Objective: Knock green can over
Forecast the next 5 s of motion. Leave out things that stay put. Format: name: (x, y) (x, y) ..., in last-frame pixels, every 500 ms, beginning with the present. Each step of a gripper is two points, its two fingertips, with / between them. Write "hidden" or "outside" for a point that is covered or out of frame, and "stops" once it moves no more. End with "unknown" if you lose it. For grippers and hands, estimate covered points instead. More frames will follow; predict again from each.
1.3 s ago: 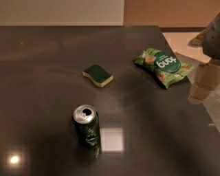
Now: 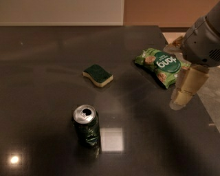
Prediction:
green soda can: (87, 126) (87, 126) (87, 126) (87, 126) (87, 126) (87, 126) (88, 123) (91, 117) (99, 106) (117, 100) (132, 98)
robot gripper: (175, 108)/(164, 50) (155, 122)/(141, 64) (135, 134)/(120, 74) (117, 142)/(101, 82) (100, 152)/(85, 89) (90, 152)/(77, 98) (84, 143)/(77, 103) (82, 129)/(81, 103) (90, 117)/(90, 91) (109, 111)/(107, 86) (125, 110)/(121, 85)

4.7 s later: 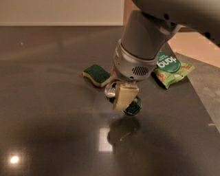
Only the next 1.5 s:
green soda can: (123, 98) (133, 99) (139, 102) (128, 112)
robot gripper: (115, 109)/(112, 84) (127, 111)/(123, 86) (133, 115)/(130, 90) (140, 129)/(132, 86)

